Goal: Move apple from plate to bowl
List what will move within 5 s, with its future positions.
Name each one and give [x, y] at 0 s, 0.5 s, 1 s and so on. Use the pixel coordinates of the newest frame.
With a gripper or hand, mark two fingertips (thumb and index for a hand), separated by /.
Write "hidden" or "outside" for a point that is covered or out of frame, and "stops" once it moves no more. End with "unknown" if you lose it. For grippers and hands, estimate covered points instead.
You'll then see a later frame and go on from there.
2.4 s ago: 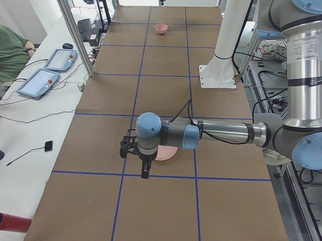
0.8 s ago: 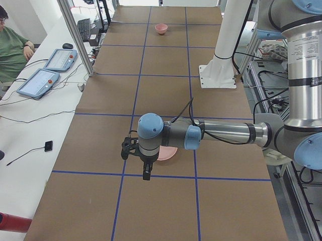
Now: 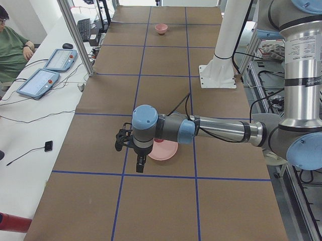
small pink bowl: [161, 29] [161, 29] [161, 29] [161, 28] [160, 27] [159, 25] [153, 22] [146, 18] [142, 24] [142, 29] [143, 32]
robot's left gripper: [141, 170]/[144, 152] [140, 170]/[143, 152] [140, 169]/[143, 151] [140, 168]/[143, 150] [139, 167]/[142, 149] [137, 165]/[142, 148] [140, 153]/[143, 137] [148, 141]/[149, 126] [152, 137]/[153, 124] [156, 136]/[156, 124] [158, 138]/[159, 126]
robot's right gripper: [158, 6]/[160, 2] [159, 15]/[159, 12] [162, 21]/[161, 18] [163, 26]/[162, 23] [163, 27]/[162, 25] [161, 26]/[161, 26] [154, 19]/[154, 19] [148, 17]/[148, 17] [145, 22]/[145, 22] [145, 28]/[145, 28] [147, 31]/[147, 31]

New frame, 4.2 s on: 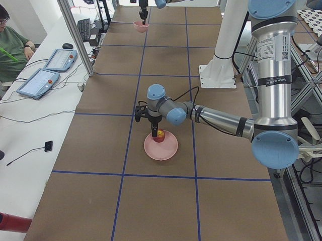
red-yellow apple: [158, 136] [158, 136] [158, 136] [158, 136] [162, 133] [165, 130] [166, 122] [164, 112] [162, 106] [161, 100] [159, 85]
small pink bowl: [141, 27] [142, 30] [144, 34] [146, 37] [147, 38] [147, 38] [148, 47] [149, 57] [147, 62] [145, 67] [145, 69]
person's hand: [32, 54]/[29, 60] [33, 53]/[30, 59] [34, 52]/[31, 58] [35, 51]/[33, 56] [35, 51]/[32, 57] [34, 52]/[31, 58] [35, 50]/[32, 56] [35, 48]/[33, 53] [36, 47]/[34, 52] stops
robot's left gripper: [154, 136]/[154, 123] [157, 137]/[158, 125] [158, 139]/[159, 127] [157, 140]/[157, 128] [155, 142]/[156, 131] [160, 138]/[161, 129] [162, 126]/[163, 116] [160, 119]/[160, 110] [160, 118]/[160, 109] [158, 109]/[157, 100] [155, 92]/[154, 83]
robot's right gripper: [144, 25]/[145, 25] [146, 29]/[146, 29] [147, 32]/[148, 32] [149, 35]/[149, 35] [150, 36]/[150, 36] [150, 36]/[150, 36] [153, 42]/[153, 42] [150, 56]/[151, 56] [148, 64]/[148, 64] [149, 65]/[149, 65] [146, 65]/[149, 61]

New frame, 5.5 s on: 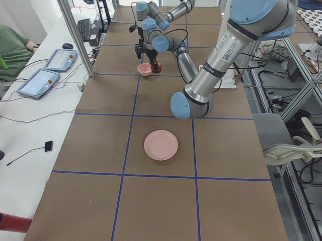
red-yellow apple: [156, 67] [148, 60] [147, 61] [147, 63] [146, 65] [145, 67] stops
robot's left gripper: [155, 73]/[152, 66] [147, 65]/[145, 59] [144, 68]/[142, 62] [145, 71]/[143, 64] [145, 70]/[143, 64] [144, 71]/[142, 65] [143, 70]/[141, 62] [138, 72]/[139, 64] [125, 94]/[130, 85] [123, 131]/[129, 118] [125, 166]/[130, 149]
robot's right gripper: [143, 52]/[146, 48] [143, 36]/[145, 32] [144, 33]/[145, 28] [144, 33]/[146, 28] [144, 32]/[145, 27] [144, 32]/[145, 27] [144, 32]/[145, 27] [145, 28]/[146, 23] [148, 17]/[148, 12] [153, 7]/[154, 3] [157, 7]/[158, 3]

